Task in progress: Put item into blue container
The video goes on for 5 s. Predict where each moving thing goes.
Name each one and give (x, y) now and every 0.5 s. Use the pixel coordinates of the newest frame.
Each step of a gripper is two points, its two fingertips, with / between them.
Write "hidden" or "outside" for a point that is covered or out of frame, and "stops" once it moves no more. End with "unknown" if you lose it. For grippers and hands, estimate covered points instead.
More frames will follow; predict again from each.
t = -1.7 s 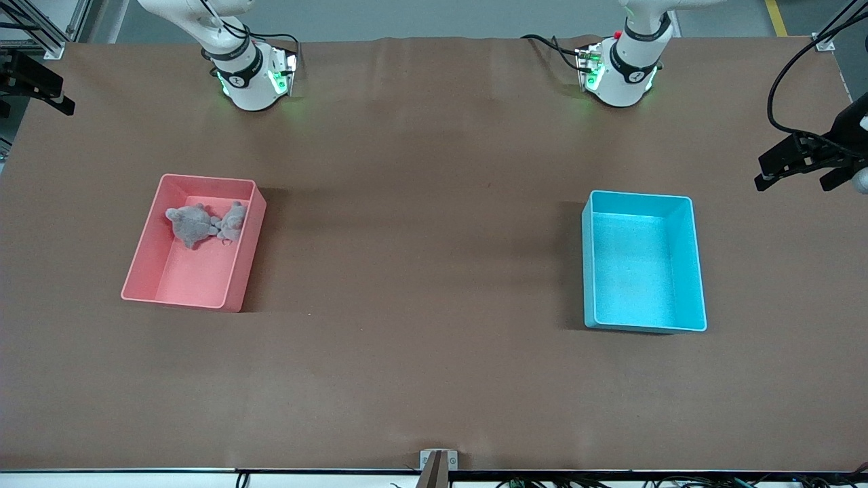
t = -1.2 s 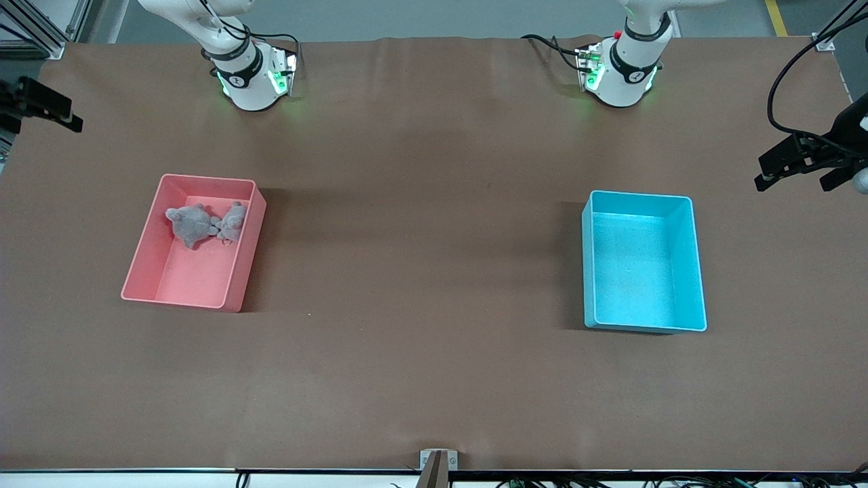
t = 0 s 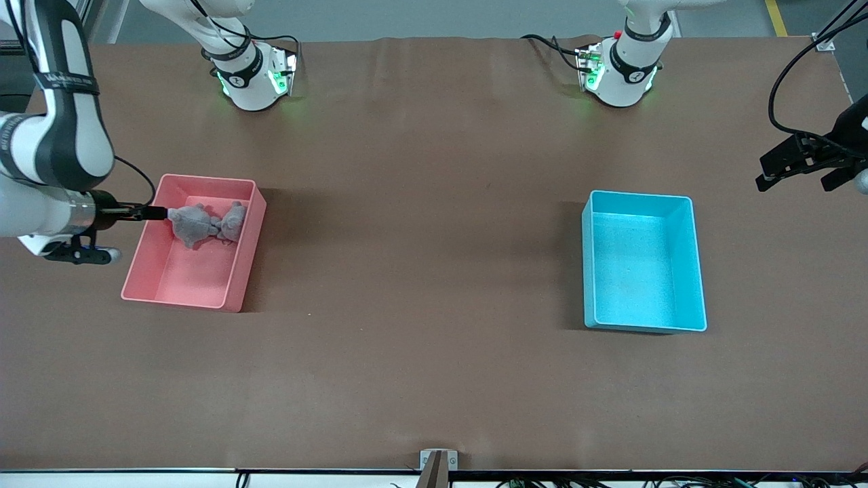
robot's right gripper: (124, 210)/(164, 213) (140, 208)/(180, 215) (151, 206)/(191, 215) (159, 207)/(198, 216) (164, 210)/(201, 220) (166, 211)/(203, 221) (169, 211)/(205, 221) (173, 212)/(207, 222) (179, 213)/(201, 220) (184, 216)/(193, 218) (171, 212)/(178, 215)

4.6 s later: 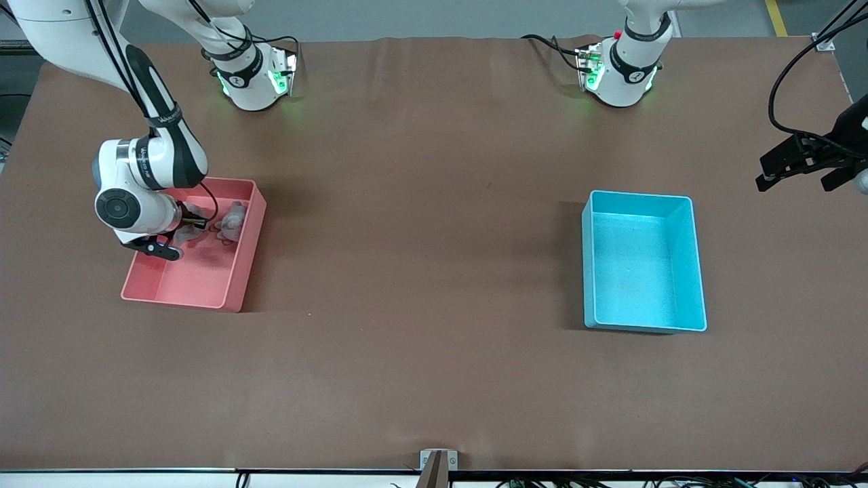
larger gray plush toy: (187, 224) (173, 223) (183, 220) (256, 218) (329, 222) (399, 236) (423, 242) stops
robot's left gripper: (761, 187)/(822, 186) (761, 187)/(822, 186) (755, 189)/(815, 189) (728, 206)/(783, 206) (697, 201)/(749, 202) (603, 216)/(648, 215) (584, 227)/(628, 224) (581, 233)/(624, 231) (576, 234)/(618, 232) (519, 248)/(558, 242) (435, 255)/(471, 245)
robot's right gripper: (184, 216)/(193, 218) (169, 212)/(177, 214) (181, 208)/(189, 211) (248, 204)/(256, 208) (347, 213)/(353, 218) (412, 226)/(417, 231) (432, 234)/(435, 239) (432, 229)/(441, 241) (413, 226)/(433, 256) (321, 221)/(348, 252) (250, 223)/(273, 255)

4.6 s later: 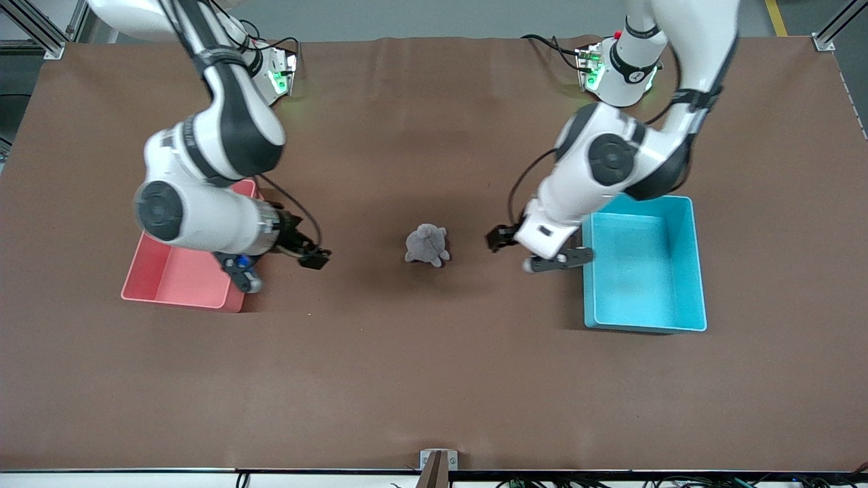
larger gray plush toy: (427, 245) (427, 245) (427, 245) (427, 245) (427, 241) (426, 241) (474, 247) (582, 257) (648, 263) (660, 269) (655, 276)
robot's left gripper: (492, 249)/(530, 242) (429, 258)/(464, 249) (414, 253)/(448, 245) (414, 249)/(447, 241) (419, 244)/(438, 240) (422, 244)/(432, 242) (464, 252)/(474, 251) (569, 261)/(581, 263) (654, 270)/(666, 272) (654, 273)/(665, 275) (644, 274)/(655, 277)
robot's right gripper: (298, 223)/(325, 253) (238, 222)/(261, 253) (212, 216)/(234, 246) (222, 203)/(243, 232) (207, 207)/(226, 235) (210, 210)/(229, 237) (217, 208)/(235, 235) (223, 207)/(241, 234) (227, 206)/(244, 232) (231, 208)/(246, 226) (237, 214)/(242, 220)

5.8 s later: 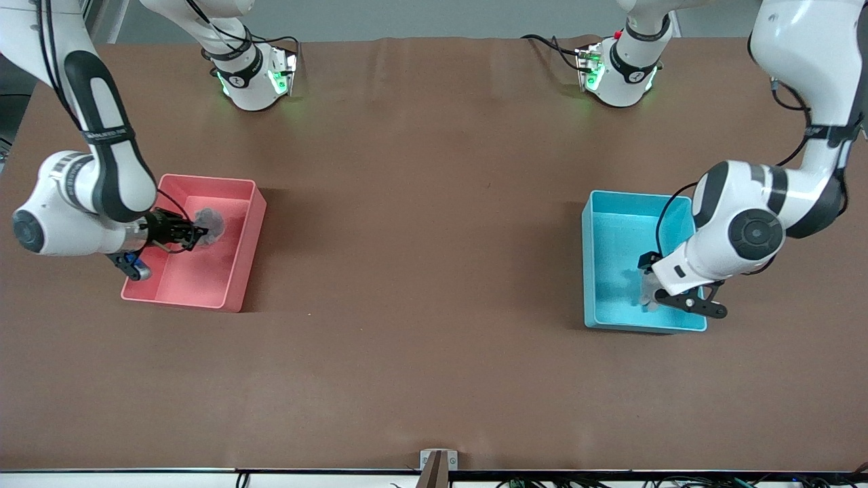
smaller gray plush toy: (205, 226) (258, 224) (311, 221) (380, 227) (421, 234) (430, 238) (427, 239) stops
robot's left gripper: (649, 271)/(690, 282) (612, 251)/(658, 256) (527, 244)/(570, 243) (515, 261)/(556, 259) (513, 264)/(553, 262) (511, 266)/(551, 264) (507, 267)/(547, 264) (477, 265)/(515, 259) (425, 245)/(461, 239) (415, 242)/(450, 236) (411, 239)/(444, 234)
robot's right gripper: (201, 226)/(206, 229) (204, 223)/(208, 228) (301, 216)/(305, 222) (384, 223)/(386, 229) (423, 229)/(425, 235) (430, 235)/(432, 240) (423, 231)/(430, 253) (354, 225)/(376, 257) (252, 229)/(287, 253) (153, 244)/(196, 252) (95, 237)/(142, 240)

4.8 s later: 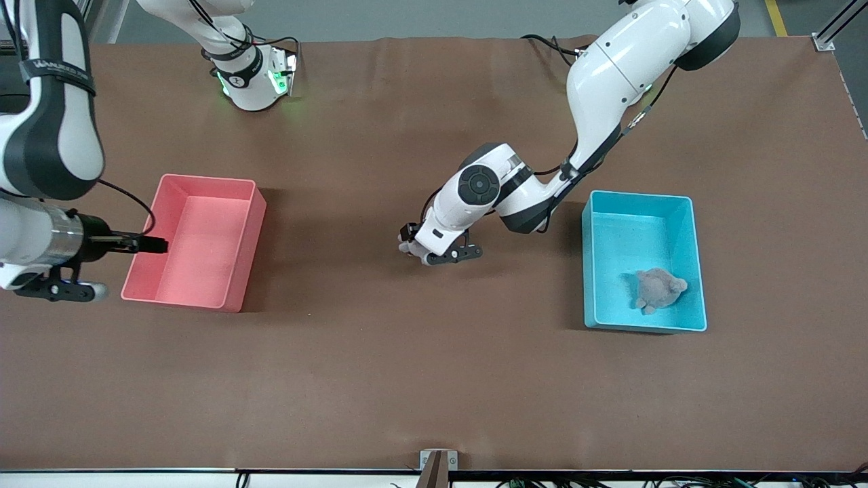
smaller gray plush toy: (423, 241) (423, 241) (426, 241) (428, 241) (490, 237) (579, 234) (639, 253) (642, 260) (637, 262) stops
robot's left gripper: (410, 239)/(444, 234) (414, 244)/(447, 239) (414, 243)/(444, 239) (423, 246)/(432, 245) (454, 241)/(462, 240) (583, 231)/(594, 233) (639, 248)/(648, 251) (641, 257)/(649, 260) (629, 267)/(639, 271) (648, 262)/(688, 275) (684, 224)/(735, 233)
robot's right gripper: (122, 243)/(166, 247) (77, 236)/(127, 239) (66, 239)/(117, 242) (59, 235)/(112, 238) (64, 230)/(113, 233) (70, 231)/(119, 233) (66, 228)/(116, 230) (43, 201)/(95, 204) (29, 182)/(84, 184) (32, 165)/(87, 166) (37, 150)/(90, 151)

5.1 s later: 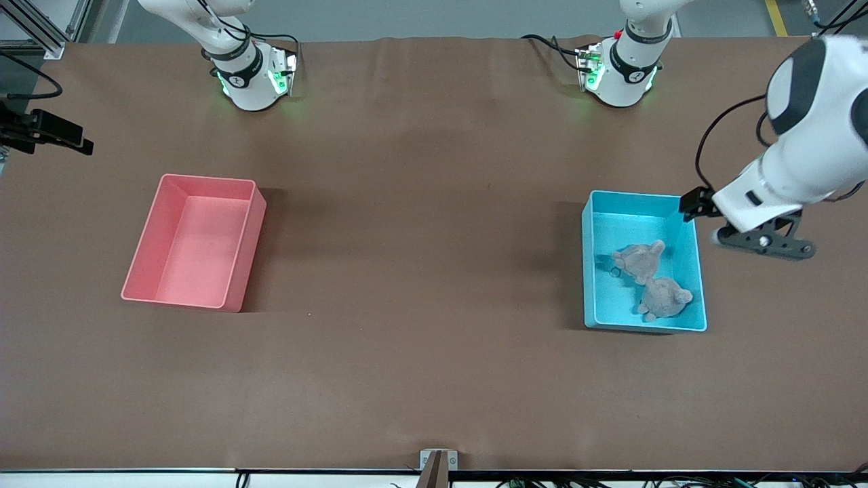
robot's left gripper: (689, 218)/(740, 227) (734, 203)/(792, 208) (745, 206)/(803, 209) (790, 190)/(851, 193) (790, 186)/(853, 189) (789, 188)/(851, 191) (780, 192)/(841, 195) (773, 192)/(834, 197) (775, 193)/(836, 197) (785, 192)/(849, 195) (787, 191)/(851, 195)
robot's right gripper: (37, 148)/(90, 149) (28, 128)/(83, 128) (18, 120)/(75, 121) (15, 115)/(75, 115) (11, 116)/(72, 113) (8, 110)/(69, 108) stops

